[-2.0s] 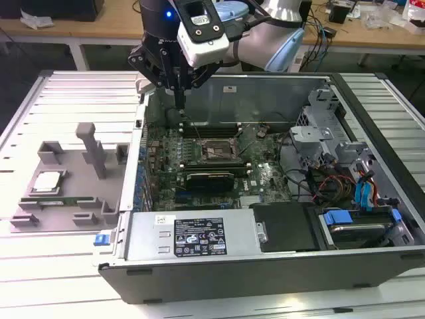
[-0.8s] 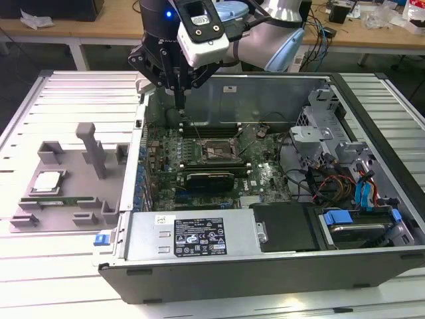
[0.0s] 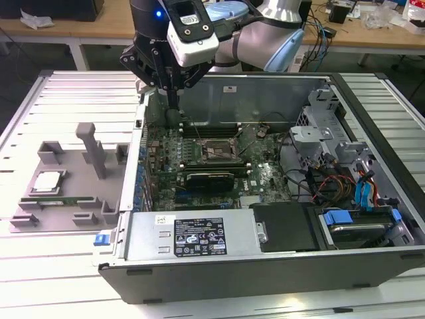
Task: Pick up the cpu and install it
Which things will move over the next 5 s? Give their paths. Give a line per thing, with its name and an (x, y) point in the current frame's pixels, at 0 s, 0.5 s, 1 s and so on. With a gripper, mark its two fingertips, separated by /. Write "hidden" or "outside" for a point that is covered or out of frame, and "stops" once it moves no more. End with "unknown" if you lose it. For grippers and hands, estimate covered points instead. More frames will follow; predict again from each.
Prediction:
gripper: (175, 110)/(175, 110) (173, 110)/(173, 110) (168, 109)/(168, 109) (165, 109)/(165, 109) (162, 109)/(161, 109) (159, 109)/(159, 109) (153, 109)/(152, 109) (149, 109)/(149, 109) (146, 109)/(145, 109) (142, 109)/(141, 109) (135, 109)/(135, 109)

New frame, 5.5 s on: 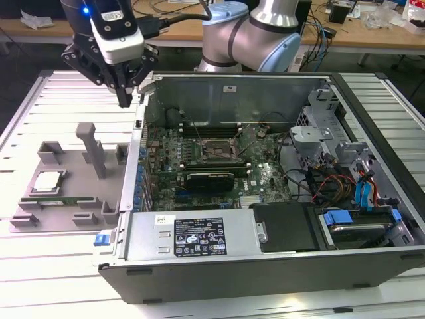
gripper: (129, 109)/(129, 109) (122, 108)/(121, 108) (115, 108)/(114, 108) (106, 107)/(106, 107) (97, 108)/(97, 108) (87, 111)/(87, 111) (82, 113)/(82, 113) (79, 113)/(79, 113) (76, 114)/(76, 114) (71, 114)/(71, 114) (68, 115)/(68, 115)

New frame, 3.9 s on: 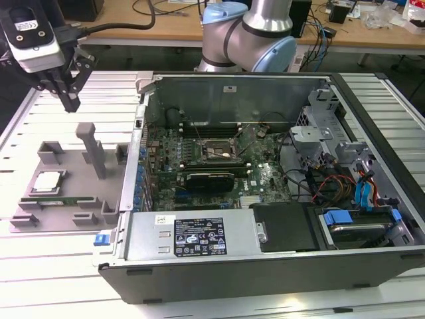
gripper: (77, 114)/(77, 114) (73, 114)/(72, 114) (68, 115)/(68, 115) (63, 117)/(62, 117) (57, 120)/(56, 120) (50, 123)/(50, 123) (46, 125)/(45, 125) (36, 130)/(35, 130) (37, 135)/(36, 135) (39, 139)/(38, 139) (39, 139)/(38, 139)

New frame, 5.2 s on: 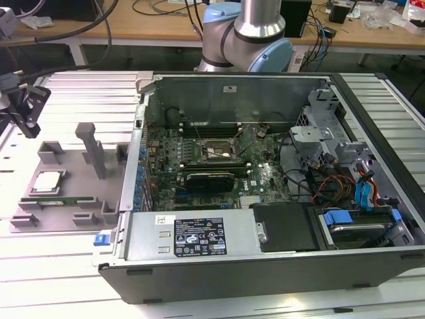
gripper: (39, 139)/(38, 139) (39, 139)/(38, 139) (39, 139)/(38, 139) (38, 140)/(38, 140) (39, 142)/(38, 142) (41, 150)/(40, 150) (43, 158)/(42, 158) (44, 160)/(44, 161) (46, 162)/(45, 162) (47, 164)/(47, 164) (47, 168)/(47, 168)

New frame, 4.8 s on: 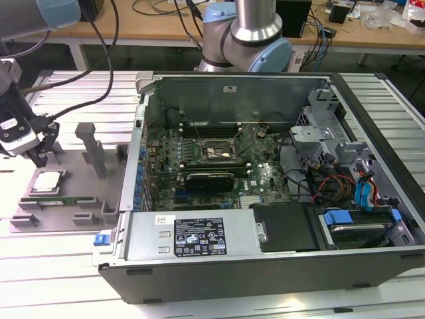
gripper: (47, 167)/(47, 167) (49, 172)/(49, 172) (49, 176)/(49, 176) (50, 178)/(50, 178) (50, 181)/(49, 181) (50, 182)/(50, 182) (49, 182)/(49, 182) (51, 182)/(47, 182) (57, 182)/(40, 182) (61, 182)/(36, 182) (63, 183)/(38, 183)

